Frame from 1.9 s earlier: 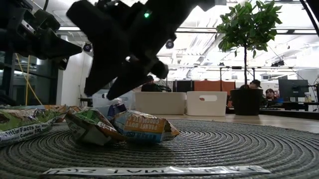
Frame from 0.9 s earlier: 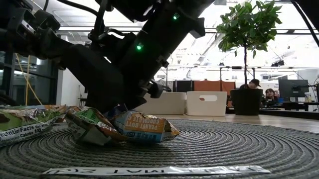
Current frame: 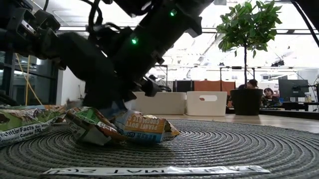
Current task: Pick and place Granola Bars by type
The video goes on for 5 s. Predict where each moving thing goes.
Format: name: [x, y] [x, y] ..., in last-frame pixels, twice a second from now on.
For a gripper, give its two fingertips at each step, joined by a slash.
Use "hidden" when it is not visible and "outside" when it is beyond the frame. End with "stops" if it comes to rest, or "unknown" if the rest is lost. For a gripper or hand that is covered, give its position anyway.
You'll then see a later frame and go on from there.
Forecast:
purple granola bar: [99, 105] [87, 39] hidden [118, 10] [129, 32] [143, 59] [154, 79] [159, 87] [157, 92] [155, 91] hidden
robot's right gripper: [82, 113]/[87, 113] [71, 36]/[76, 39] outside [105, 1]/[107, 1] [134, 50]/[135, 48] [151, 74]/[151, 72] [152, 81]/[152, 79] [155, 91]/[155, 89] [152, 94]/[152, 93] stops

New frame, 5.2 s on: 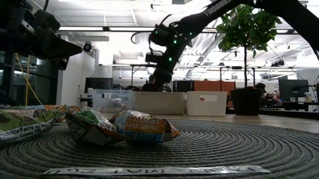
robot's right gripper: [153, 90]/[154, 88] [146, 57]/[150, 59] [128, 11]/[129, 24] outside outside outside outside outside outside/[157, 4] [120, 40]/[142, 59] [122, 77]/[146, 91]

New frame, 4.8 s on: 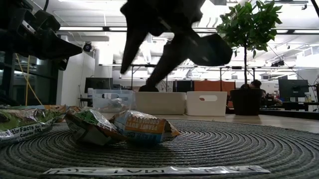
orange and blue granola bar: [144, 127] [141, 127] [138, 128] [135, 128] [137, 128] [132, 119] [116, 83] [120, 32] [153, 35] [187, 61] [192, 74]
orange and blue granola bar: [42, 112] [41, 112] [40, 112] [39, 112] [38, 112] [35, 112] stops
green and orange granola bar: [92, 127] [88, 127] [83, 128] [78, 128] [75, 128] [62, 129] [68, 128] stops
light green granola bar: [25, 125] [23, 124] [22, 124] [20, 124] [19, 124] [13, 122] stops
robot's right gripper: [122, 73]/[143, 86] [115, 84]/[149, 101] [111, 106]/[147, 121] [107, 131]/[144, 144] [123, 142]/[148, 148] [122, 134]/[134, 138] [103, 83]/[108, 87] [110, 24]/[113, 28] [155, 42]/[157, 43] [182, 61]/[184, 61] [188, 75]/[190, 75]

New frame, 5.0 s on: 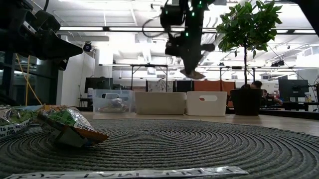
robot's left gripper: [81, 52]/[81, 52] [81, 52]/[81, 52] [81, 52]/[81, 52] [81, 52]/[81, 52] [81, 52]/[81, 52] [81, 52]/[81, 52] [81, 52]/[81, 52] [81, 52]/[81, 52] [81, 52]/[81, 52] [81, 52]/[81, 52] [81, 43]/[81, 43]
robot's right gripper: [188, 75]/[190, 75] [191, 89]/[193, 89] [193, 90]/[195, 89] [193, 91]/[197, 89] [184, 89]/[189, 88] [167, 72]/[172, 73] [148, 51]/[153, 55] [134, 29]/[140, 36] outside/[135, 11] outside outside/[182, 0]

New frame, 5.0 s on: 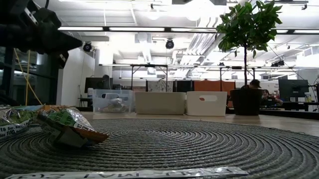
robot's left gripper: [81, 43]/[81, 43] [76, 31]/[76, 31] [78, 24]/[78, 24] [74, 10]/[73, 8] [53, 8]/outside [26, 30]/[26, 12] [34, 64]/[39, 55] [41, 85]/[48, 80] [46, 105]/[54, 102] [40, 116]/[47, 115] [42, 115]/[45, 115]
robot's right gripper: outside/[182, 0] outside/[213, 2] [229, 19]/[230, 28] [228, 22]/[226, 29] [220, 26]/[218, 36] stops

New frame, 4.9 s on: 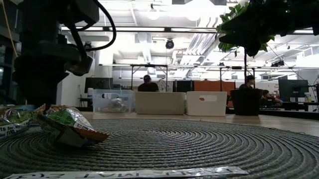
orange and blue granola bar: [30, 111] [39, 101] [111, 37] hidden hidden hidden hidden hidden hidden hidden hidden
robot's left gripper: [42, 115]/[45, 114] [49, 109]/[51, 108] [128, 30]/[130, 28] outside outside outside outside outside stops
robot's right gripper: [220, 28]/[219, 38] [220, 27]/[219, 38] [221, 23]/[218, 34] outside/[218, 12] outside outside outside outside outside outside outside

